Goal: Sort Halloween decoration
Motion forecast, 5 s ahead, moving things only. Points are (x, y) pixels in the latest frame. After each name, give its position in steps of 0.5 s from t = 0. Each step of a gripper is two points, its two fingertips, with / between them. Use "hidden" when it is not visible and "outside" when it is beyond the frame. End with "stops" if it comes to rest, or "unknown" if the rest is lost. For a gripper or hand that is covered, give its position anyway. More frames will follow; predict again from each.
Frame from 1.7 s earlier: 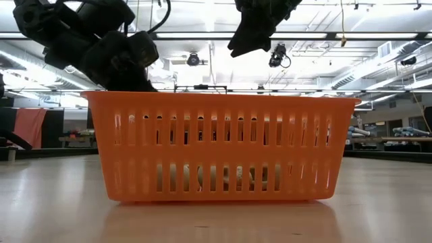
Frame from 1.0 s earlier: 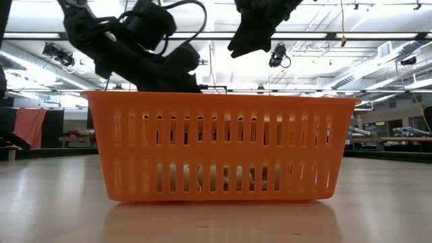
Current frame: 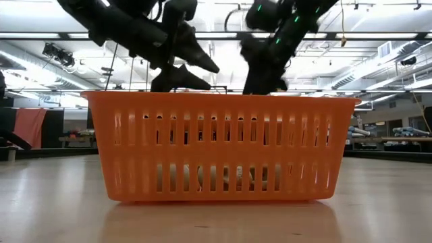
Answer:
robot's left gripper: (211, 94)/(218, 79) (192, 116)/(204, 103) (186, 119)/(198, 109) (185, 120)/(196, 111) (184, 120)/(196, 111) (181, 123)/(192, 115) (179, 124)/(191, 117) (174, 128)/(184, 124) (168, 132)/(171, 134) (171, 153)/(172, 158) (182, 164)/(185, 168)
robot's right gripper: (244, 96)/(250, 102) (232, 139)/(237, 142) (235, 153)/(239, 155) (250, 159)/(253, 160) (253, 160)/(254, 160) (255, 145)/(255, 145) (246, 82)/(246, 85) (248, 88)/(245, 91) (259, 94)/(249, 106) (240, 58)/(234, 68) (244, 55)/(239, 65)

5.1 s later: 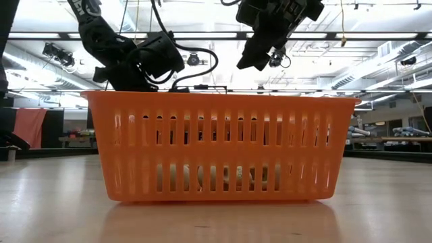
robot's left gripper: (182, 165)/(184, 168) (168, 165)/(168, 165) (174, 118)/(174, 115) (207, 103)/(207, 100) (215, 105)/(219, 90) (215, 102)/(219, 94) (178, 99)/(180, 94) (162, 96)/(164, 92) stops
robot's right gripper: (244, 55)/(239, 65) (244, 67)/(241, 75) (242, 78)/(241, 84) (235, 76)/(235, 81) (237, 76)/(236, 81) (234, 85)/(235, 91) (223, 124)/(226, 128) (209, 143)/(215, 146) (214, 155)/(221, 156) (218, 159)/(222, 159) (216, 146)/(217, 147)

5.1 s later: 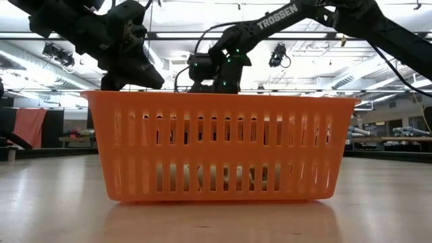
small beige skull: hidden hidden (209, 80) (209, 115) (208, 150) (208, 178) stops
robot's left gripper: (163, 93)/(165, 89) (160, 97)/(162, 93) (144, 113)/(144, 110) (137, 119)/(136, 117) (141, 118)/(140, 116) (153, 132)/(153, 131) (153, 140)/(154, 138) (146, 123)/(148, 117) (145, 121)/(147, 114) (140, 121)/(142, 114) (135, 124)/(137, 117)
robot's right gripper: (215, 141)/(217, 142) (211, 108)/(211, 112) (212, 79)/(211, 87) (215, 77)/(216, 94) (212, 54)/(222, 87) (207, 69)/(213, 83) (205, 100)/(216, 105) (201, 124)/(213, 129) (192, 142)/(206, 146) (196, 157)/(209, 159) (200, 161)/(206, 161)

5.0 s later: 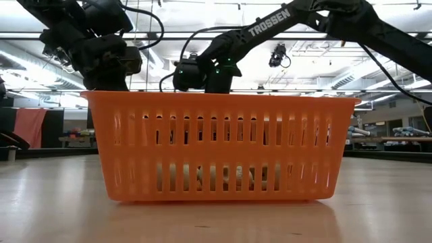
robot's left gripper: (135, 124)/(137, 117) (143, 113)/(144, 105) (157, 68)/(156, 59) (156, 68)/(155, 59) (154, 71)/(153, 63) (152, 75)/(151, 66) (152, 75)/(151, 66) (152, 74)/(151, 65) (153, 75)/(153, 67) (156, 74)/(156, 65) (158, 82)/(159, 74)
robot's right gripper: (200, 161)/(206, 161) (200, 146)/(205, 147) (198, 109)/(202, 112) (196, 52)/(194, 62) (248, 75)/(240, 88) (252, 83)/(240, 107) (247, 71)/(243, 98) (225, 81)/(227, 93) (212, 82)/(215, 85) (196, 82)/(200, 85) (204, 110)/(210, 113)

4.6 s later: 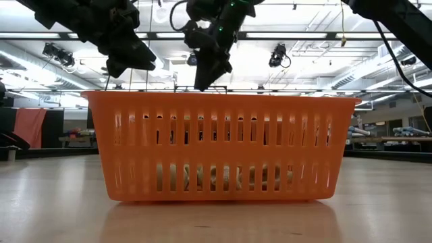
robot's left gripper: (156, 74)/(156, 66) (160, 88)/(161, 82) (168, 124)/(171, 118) (182, 139)/(182, 139) (192, 155)/(193, 156) (188, 165)/(188, 165) (183, 170)/(183, 170) (180, 168)/(180, 167) (150, 134)/(149, 131) (202, 105)/(202, 101) (208, 114)/(207, 101)
robot's right gripper: (196, 85)/(201, 88) (205, 113)/(211, 117) (216, 116)/(222, 118) (224, 86)/(229, 89) (227, 70)/(232, 73) (230, 70)/(234, 73) (230, 70)/(234, 73) (232, 70)/(236, 74) (226, 70)/(232, 74) (231, 72)/(237, 75) (236, 75)/(241, 77)

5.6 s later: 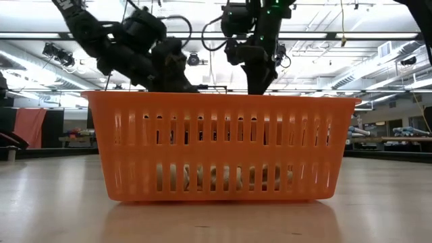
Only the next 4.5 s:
robot's left gripper: (203, 112)/(205, 103) (209, 121)/(216, 113) (222, 134)/(232, 126) (220, 146)/(234, 138) (217, 159)/(230, 153) (221, 162)/(230, 161) (222, 163)/(227, 162) (222, 163)/(225, 163) (225, 149)/(226, 149) (228, 141)/(230, 140)
robot's right gripper: (252, 101)/(255, 103) (258, 115)/(260, 117) (279, 91)/(281, 93) (276, 67)/(279, 71) (272, 66)/(275, 70) stops

